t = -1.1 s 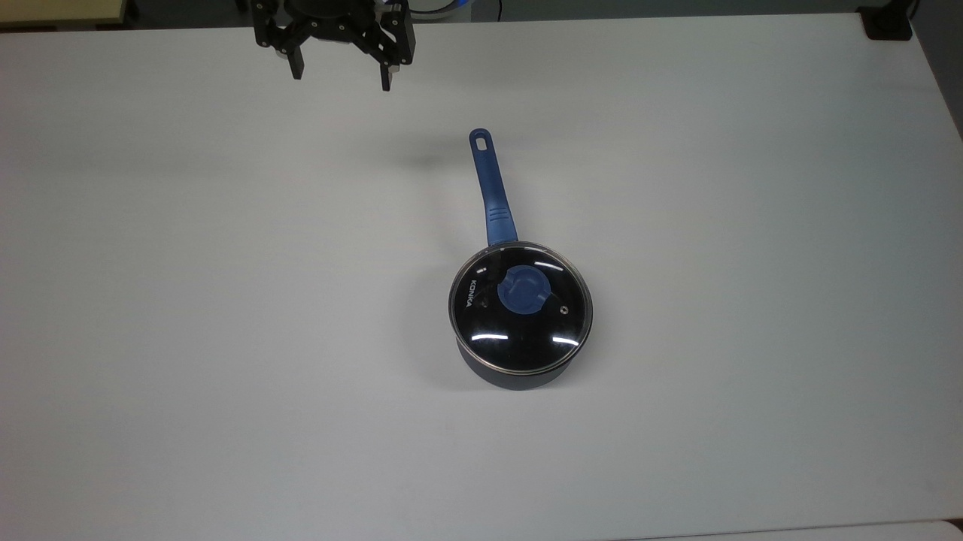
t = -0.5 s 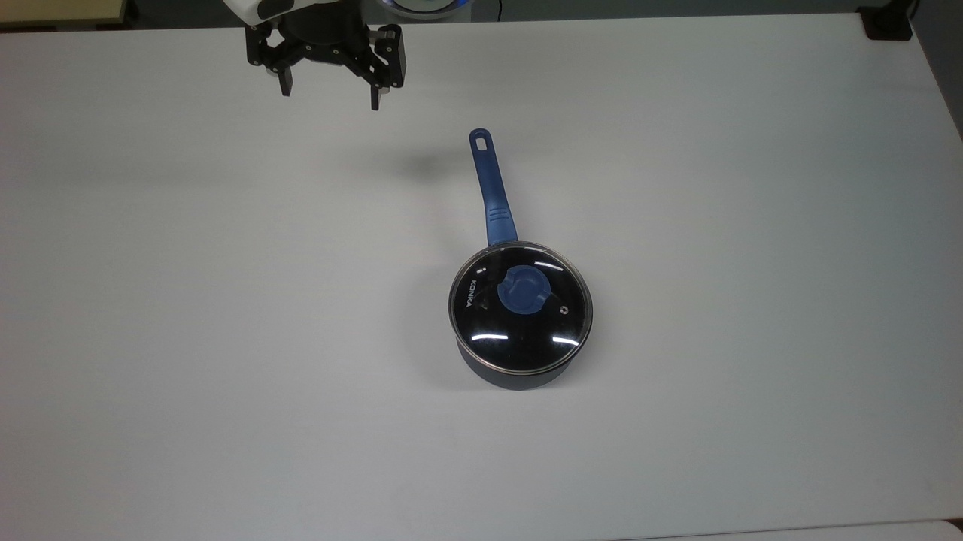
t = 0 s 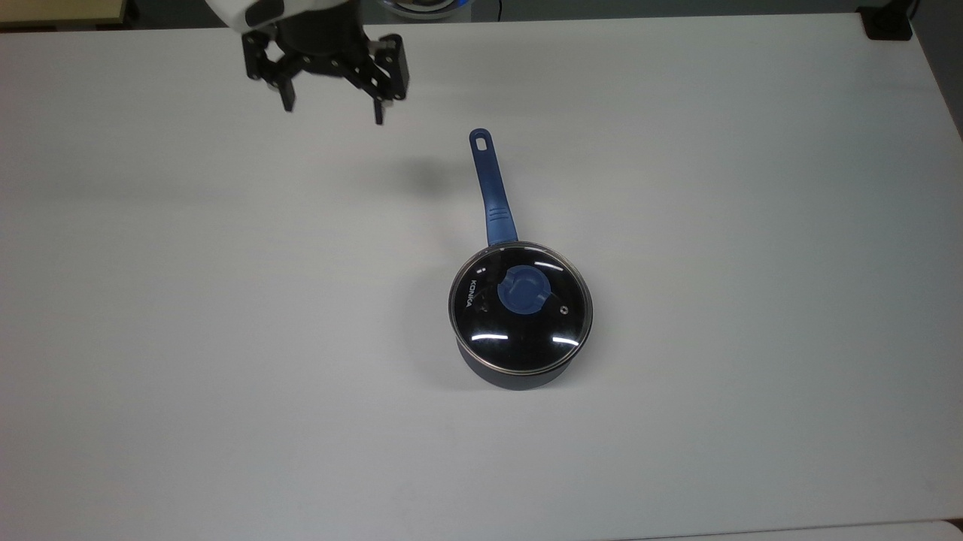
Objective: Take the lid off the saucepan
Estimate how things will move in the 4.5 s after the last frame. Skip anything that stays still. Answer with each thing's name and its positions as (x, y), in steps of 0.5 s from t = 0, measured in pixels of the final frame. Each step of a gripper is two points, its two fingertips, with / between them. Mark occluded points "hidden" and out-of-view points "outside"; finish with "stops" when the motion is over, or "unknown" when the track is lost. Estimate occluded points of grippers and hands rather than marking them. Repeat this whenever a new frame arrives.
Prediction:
glass lid with blue knob: (521, 305) (521, 305) (521, 305) (521, 305) (519, 301) (450, 282) (256, 271) (217, 293) stops
gripper: (295, 103)/(376, 115) (403, 194)/(480, 208) (488, 261)/(559, 286) (487, 280)/(547, 305) (502, 286)/(546, 303) (428, 259)/(475, 279) (227, 247)/(267, 268) (192, 271)/(228, 291) (186, 264)/(238, 295) (223, 198)/(289, 228)

